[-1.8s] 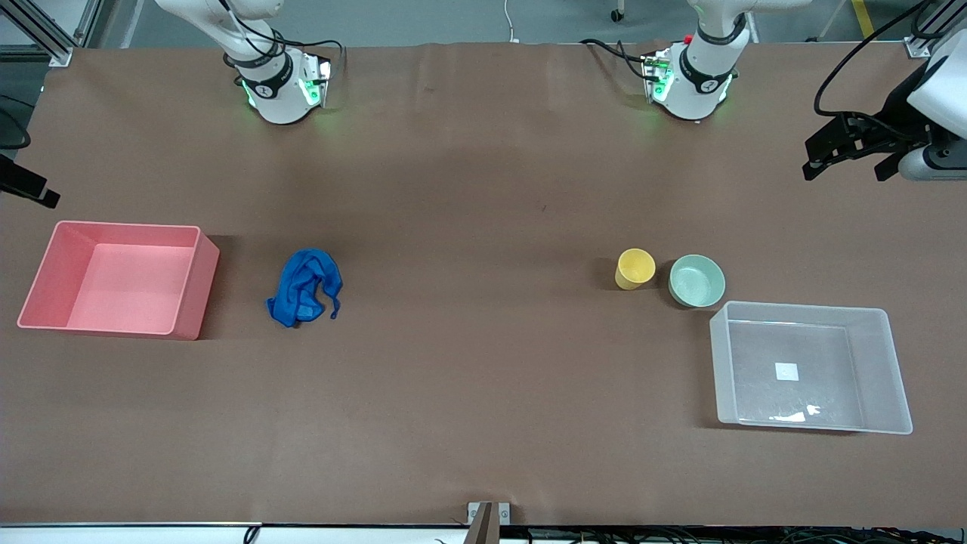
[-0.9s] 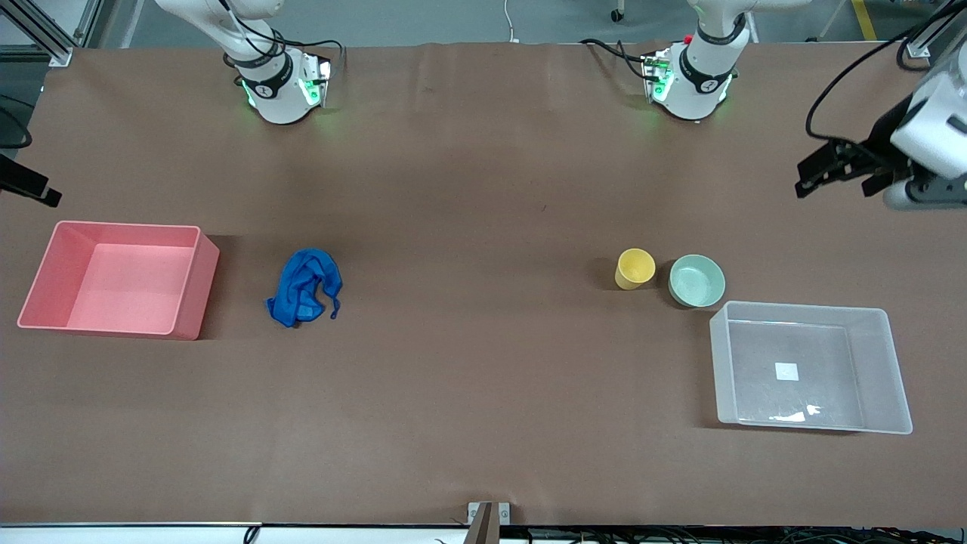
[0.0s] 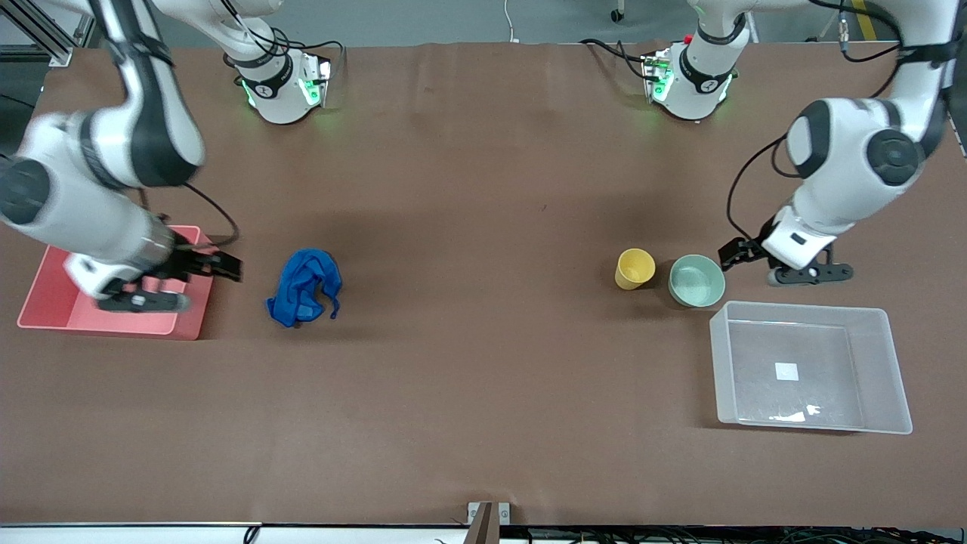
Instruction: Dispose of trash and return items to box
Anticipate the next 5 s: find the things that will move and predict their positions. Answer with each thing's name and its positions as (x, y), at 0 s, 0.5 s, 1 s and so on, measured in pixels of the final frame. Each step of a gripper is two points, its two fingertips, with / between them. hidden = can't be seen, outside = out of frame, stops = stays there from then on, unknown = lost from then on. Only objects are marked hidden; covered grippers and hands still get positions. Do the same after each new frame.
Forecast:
blue cloth: (305, 287) (305, 287) (305, 287) (305, 287) (304, 289) (274, 275) (152, 260) (141, 264) (147, 270) (154, 277) (156, 278)
green bowl: (697, 281) (697, 281) (695, 279) (694, 277) (748, 240) (807, 308) (830, 349) (820, 363) (806, 374) stops
robot's left gripper: (724, 268)/(767, 265) (701, 273)/(739, 270) (698, 277)/(721, 275) (714, 279)/(716, 279) (769, 241)/(771, 241) (831, 312)/(833, 312) (858, 357)/(860, 357) (841, 363)/(842, 363) (830, 378)/(832, 378) (823, 383)/(847, 384) (871, 364)/(928, 371)
robot's right gripper: (190, 277)/(237, 277) (274, 301)/(312, 300) (277, 298)/(314, 297) (279, 294)/(314, 293) (288, 294)/(296, 294) (259, 279)/(268, 280) (123, 268)/(133, 268) (67, 272)/(77, 271) (121, 275)/(129, 275) (104, 282)/(140, 279) (21, 260)/(74, 263)

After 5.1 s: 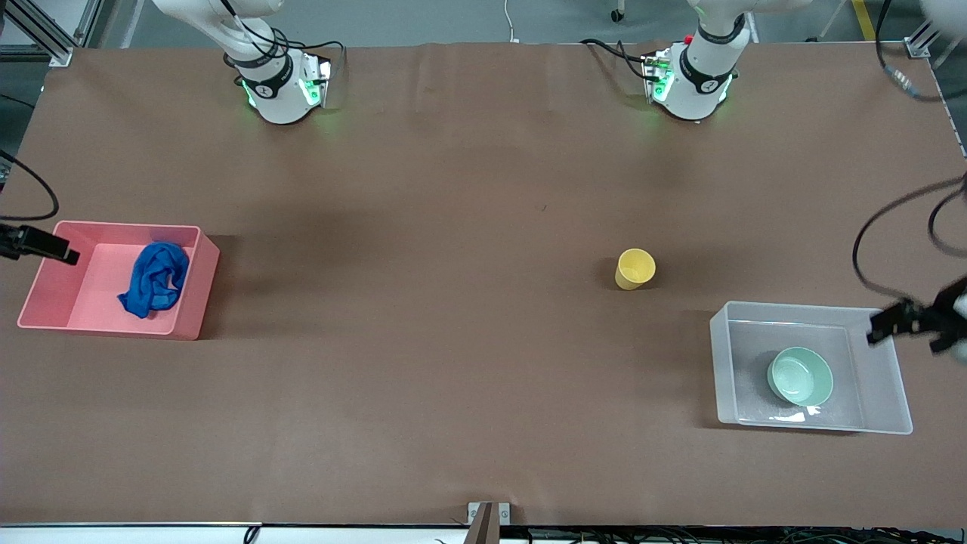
yellow cup: (635, 269) (635, 269) (635, 269) (635, 269) (635, 269) (635, 269) (635, 269) (636, 269) (660, 274) (731, 312) (802, 350)
robot's left gripper: (872, 341)/(930, 348) (867, 210)/(935, 217) (853, 163)/(921, 168) (769, 200)/(829, 205) (683, 235)/(731, 242) (649, 250)/(689, 257) (636, 266)/(671, 271) (642, 275)/(651, 276) (676, 276)/(677, 276) (789, 324)/(791, 324) (829, 359)/(831, 359)
robot's right gripper: (20, 255)/(74, 259) (22, 209)/(79, 216) (17, 204)/(75, 211) outside/(58, 196) stops

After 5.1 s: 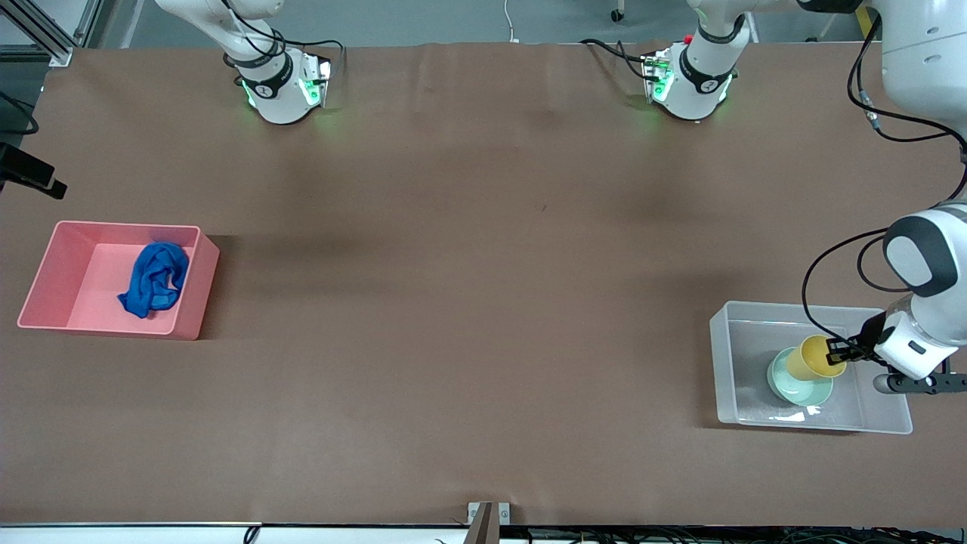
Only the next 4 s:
robot's left gripper: (831, 361)/(832, 361) (827, 362)/(830, 362) (825, 370)/(849, 371) (861, 361)/(916, 366) (857, 239)/(922, 245) (856, 163)/(928, 164) (850, 194)/(921, 197) (853, 171)/(923, 174) (855, 170)/(924, 172)

